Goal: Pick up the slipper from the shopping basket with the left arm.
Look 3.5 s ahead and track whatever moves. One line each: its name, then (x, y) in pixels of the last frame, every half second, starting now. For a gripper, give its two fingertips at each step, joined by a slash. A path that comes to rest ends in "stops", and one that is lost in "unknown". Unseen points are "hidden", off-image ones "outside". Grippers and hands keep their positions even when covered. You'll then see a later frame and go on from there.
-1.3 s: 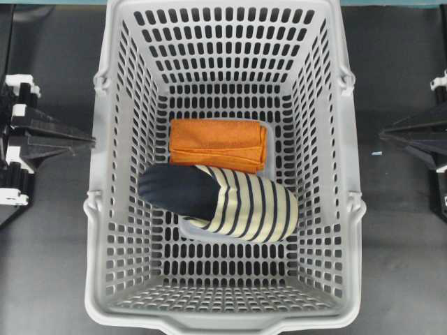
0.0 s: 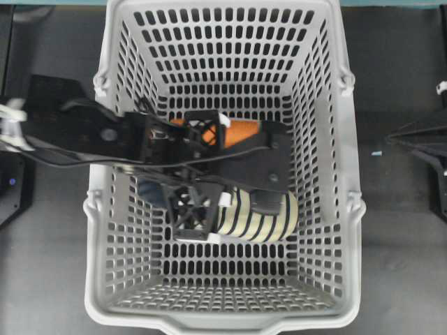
striped slipper: (219, 202) (219, 202) (218, 203) (219, 196) (224, 177) (227, 166) stops
left gripper: (201, 221)/(210, 134) (211, 226)/(223, 150) (213, 228)/(225, 165) (217, 218)/(226, 159) (223, 199)/(226, 143) (227, 188)/(226, 133) stops
right gripper: (386, 135)/(386, 139) (384, 141)/(384, 145) (384, 146)/(384, 150) (389, 148)/(389, 152) (393, 148)/(393, 153) (395, 149)/(395, 153) stops

